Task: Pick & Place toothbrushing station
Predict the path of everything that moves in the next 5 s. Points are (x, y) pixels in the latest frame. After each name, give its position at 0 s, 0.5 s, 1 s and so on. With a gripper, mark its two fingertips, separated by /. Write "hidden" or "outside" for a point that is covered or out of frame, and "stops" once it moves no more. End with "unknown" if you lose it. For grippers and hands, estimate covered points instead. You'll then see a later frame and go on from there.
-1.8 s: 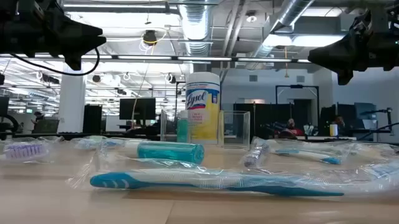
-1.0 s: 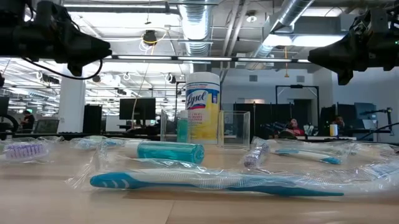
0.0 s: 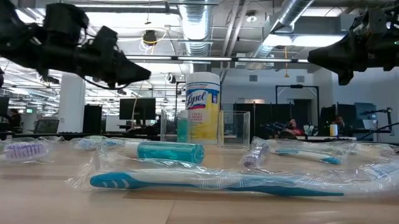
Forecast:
small teal mouthwash bottle: (183, 127) (183, 127) (183, 127) (183, 127) (183, 127) (183, 127) (183, 127) (183, 127) (183, 127) (181, 119) (187, 93)
robot's left gripper: (151, 77)/(152, 74) (172, 95)/(175, 94) (179, 96)/(184, 95) (183, 101)/(188, 101) (181, 104)/(186, 103) (182, 106)/(187, 105) (187, 112)/(191, 111) (188, 112)/(191, 112) (188, 113)/(190, 112) (186, 102)/(188, 102) (190, 71)/(191, 69)

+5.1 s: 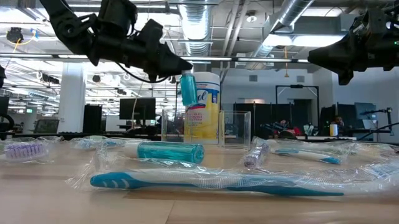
small teal mouthwash bottle: (188, 88) (191, 83) (196, 88) (199, 96) (200, 101) (199, 108) (198, 114) (198, 121) (206, 125) stops
robot's left gripper: (191, 70)/(192, 67) (192, 68)/(193, 65) (197, 73)/(198, 70) (203, 80)/(205, 78) (202, 82)/(204, 80) (203, 96)/(204, 94) (203, 96)/(205, 95) (203, 99)/(205, 97) (203, 99)/(205, 97) (203, 98)/(205, 96) (204, 91)/(205, 89)

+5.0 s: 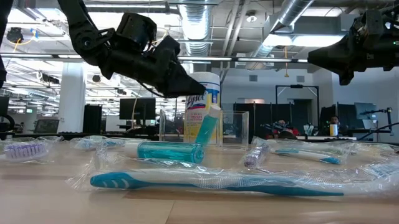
robot's left gripper: (204, 91)/(205, 89) (186, 89)/(186, 86) (152, 100)/(154, 98) (132, 119)/(135, 115) (109, 136)/(113, 131) (104, 138)/(108, 132) (106, 132)/(110, 126) (91, 135)/(96, 129) (82, 148)/(87, 142) (89, 149)/(94, 143) (89, 156)/(89, 155)

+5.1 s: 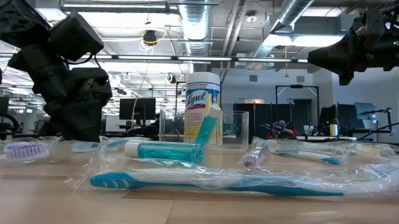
wrapped blue and white toothbrush: (108, 144) (105, 140) (112, 114) (121, 79) (132, 50) (142, 27) (141, 27) (141, 27) (141, 27) (141, 27) (143, 24)
robot's left gripper: (90, 156)/(90, 155) (98, 140)/(98, 140) (105, 115)/(105, 115) (116, 82)/(116, 82) (131, 44)/(131, 44) (136, 26)/(136, 26) (135, 27)/(135, 27) (135, 27)/(135, 27) (134, 26)/(134, 26) (134, 26)/(134, 26) (138, 23)/(138, 23)
robot's right gripper: (308, 56)/(307, 60) (308, 56)/(307, 60) (308, 57)/(307, 61) (299, 53)/(298, 55) (277, 43)/(276, 44) (245, 34)/(245, 34) (211, 35)/(211, 33) (187, 32)/(187, 29) (167, 29)/(168, 21) (164, 28)/(166, 16) (164, 29)/(165, 18)

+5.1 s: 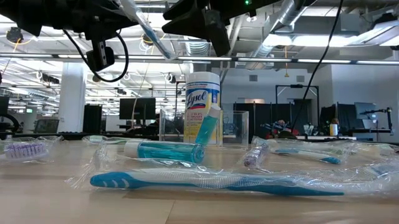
wrapped blue and white toothbrush: (144, 24) (155, 26) (171, 26) (176, 34) (183, 35) (191, 36) (199, 37) (216, 48) (234, 58) (229, 85) (227, 87)
robot's left gripper: (138, 23)/(138, 23) (147, 20)/(147, 20) (160, 13)/(160, 13) (164, 20)/(164, 20) (165, 21)/(165, 18) (161, 12)/(161, 7) (162, 14)/(162, 11) (165, 19)/(164, 16) stops
robot's right gripper: (164, 29)/(165, 18) (165, 31)/(165, 20) (165, 33)/(165, 22) (167, 35)/(167, 33) (168, 35)/(168, 34) (169, 36)/(170, 36) (193, 35)/(193, 35) (220, 41)/(220, 41) (229, 58)/(229, 58) (222, 81)/(222, 81) (221, 82)/(222, 83)

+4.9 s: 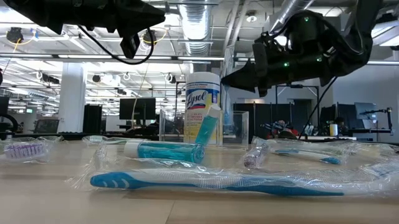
wrapped blue and white toothbrush: (228, 86) (227, 89) (227, 98) (226, 101) (224, 102) stops
robot's right gripper: (221, 82)/(221, 82) (221, 83)/(222, 84) (221, 87)/(223, 90) (222, 88)/(226, 94) (224, 94)/(228, 98) (247, 105)/(251, 108) (268, 124)/(273, 126) (274, 134)/(280, 135) (270, 145)/(276, 145) (273, 146)/(277, 146) (274, 146)/(277, 146)

